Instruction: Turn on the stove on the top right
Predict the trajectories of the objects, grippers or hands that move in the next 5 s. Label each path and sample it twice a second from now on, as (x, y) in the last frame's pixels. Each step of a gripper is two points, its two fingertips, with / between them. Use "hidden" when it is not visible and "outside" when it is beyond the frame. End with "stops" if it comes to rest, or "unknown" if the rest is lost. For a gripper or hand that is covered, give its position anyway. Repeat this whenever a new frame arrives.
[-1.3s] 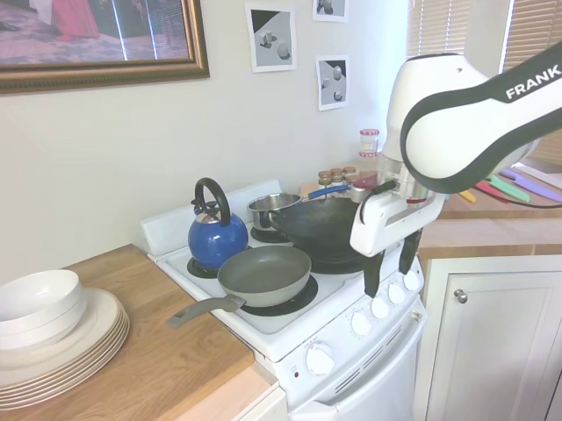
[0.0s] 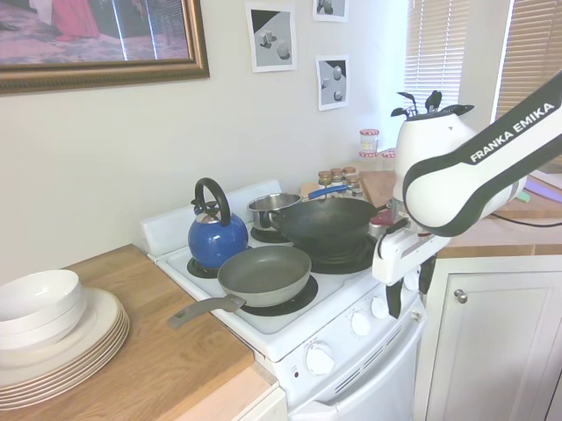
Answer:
gripper: (422, 293)/(398, 312) (423, 292)/(400, 310) (422, 292)/(405, 305) (419, 292)/(413, 296) (415, 289)/(415, 289) (409, 288)/(409, 288) (402, 289)/(402, 289) (400, 287)/(400, 287) (401, 278)/(401, 278) (401, 286)/(401, 286) (400, 288)/(400, 288)

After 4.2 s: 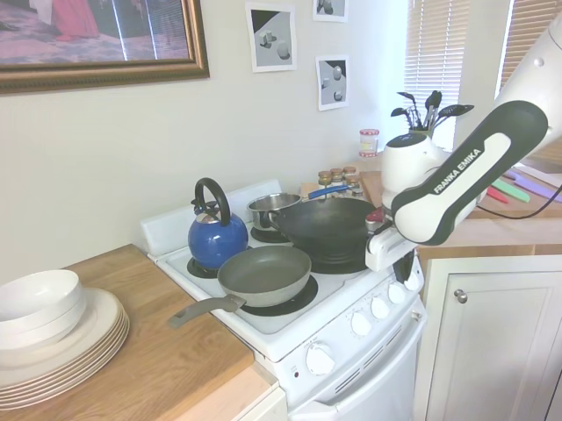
gripper: (402, 280)/(402, 280) (401, 287)/(401, 287) (400, 288)/(400, 288) (397, 287)/(397, 287) (390, 295)/(390, 295) (394, 297)/(394, 297) (395, 300)/(395, 300) (396, 302)/(396, 302) (397, 305)/(397, 305) (392, 303)/(392, 303) (391, 291)/(391, 291)

